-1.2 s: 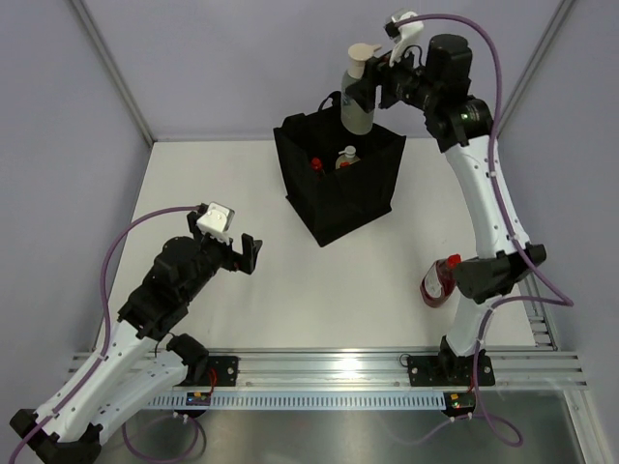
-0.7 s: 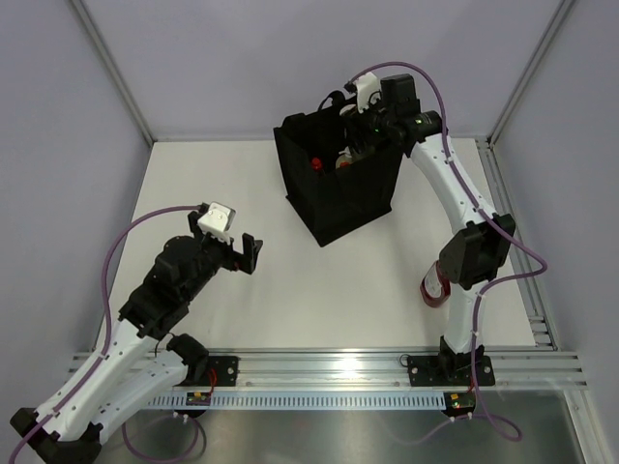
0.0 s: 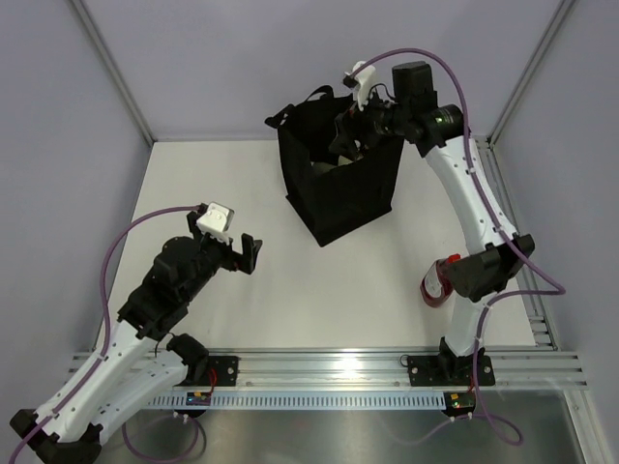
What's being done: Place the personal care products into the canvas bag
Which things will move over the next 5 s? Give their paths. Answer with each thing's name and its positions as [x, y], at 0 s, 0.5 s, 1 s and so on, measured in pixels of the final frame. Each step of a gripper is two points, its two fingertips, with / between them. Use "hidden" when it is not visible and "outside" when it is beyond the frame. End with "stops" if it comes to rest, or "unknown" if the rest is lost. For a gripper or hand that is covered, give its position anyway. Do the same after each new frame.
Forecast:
red bottle with white label: [440, 282] [440, 282] [440, 282] [440, 282] [441, 282] [438, 257] [414, 187] [369, 113] [354, 101] [353, 132] [324, 153]
robot's right gripper: [330, 149]/[349, 124] [408, 162]/[434, 133] [428, 255]/[458, 237] [428, 276]/[459, 263] [436, 277]/[456, 268] [436, 266]/[456, 258] [420, 170]/[441, 158] [360, 95]/[378, 84] [341, 83]/[359, 73] [343, 123]/[359, 111] [305, 162]/[325, 140]

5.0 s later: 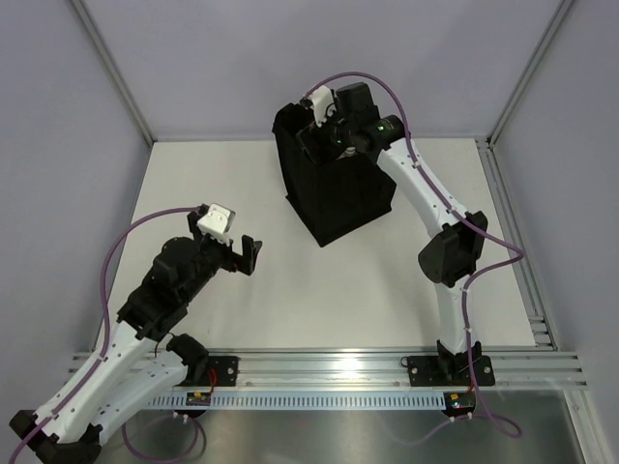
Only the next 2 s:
robot's right gripper: [305, 161]/[326, 139] [362, 128]/[388, 104] [418, 218]/[452, 208] [434, 227]/[471, 226] [437, 226]/[475, 226]

